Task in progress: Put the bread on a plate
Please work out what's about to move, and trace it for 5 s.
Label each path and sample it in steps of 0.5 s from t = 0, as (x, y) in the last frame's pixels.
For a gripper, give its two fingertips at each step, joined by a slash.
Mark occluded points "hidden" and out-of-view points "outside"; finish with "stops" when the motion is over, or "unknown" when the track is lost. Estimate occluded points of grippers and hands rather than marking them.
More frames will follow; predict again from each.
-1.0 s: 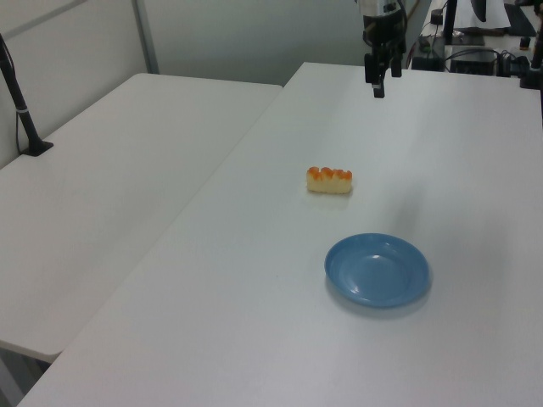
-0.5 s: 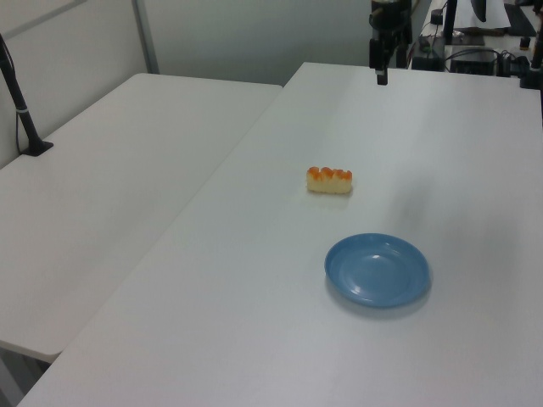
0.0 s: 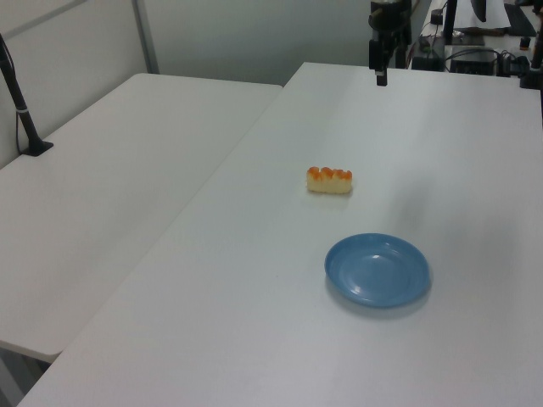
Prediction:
golden bread roll: (329, 181) (329, 181) (329, 181) (329, 181) (329, 181) (329, 181) (326, 177) (326, 143) (329, 133) (335, 176) (345, 247)
gripper: (400, 70)/(383, 87) (400, 71)/(383, 88) (391, 83)/(375, 100) (368, 109)/(354, 128) (348, 141)/(337, 160) (339, 164)/(327, 185) (336, 185)/(330, 196) (332, 153)/(328, 160) (339, 134)/(335, 141) (343, 179)/(340, 189) (356, 258)/(354, 270)

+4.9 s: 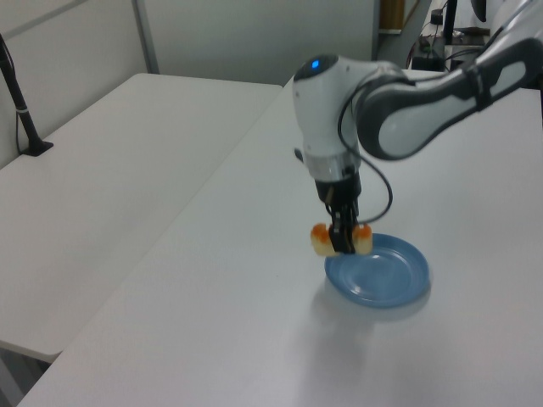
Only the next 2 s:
golden bread roll: (341, 240) (358, 275) stops
gripper: (352, 242)/(349, 254) (369, 265)/(363, 294) (362, 234)/(351, 264) (376, 134)/(359, 155) (390, 88)/(373, 107)

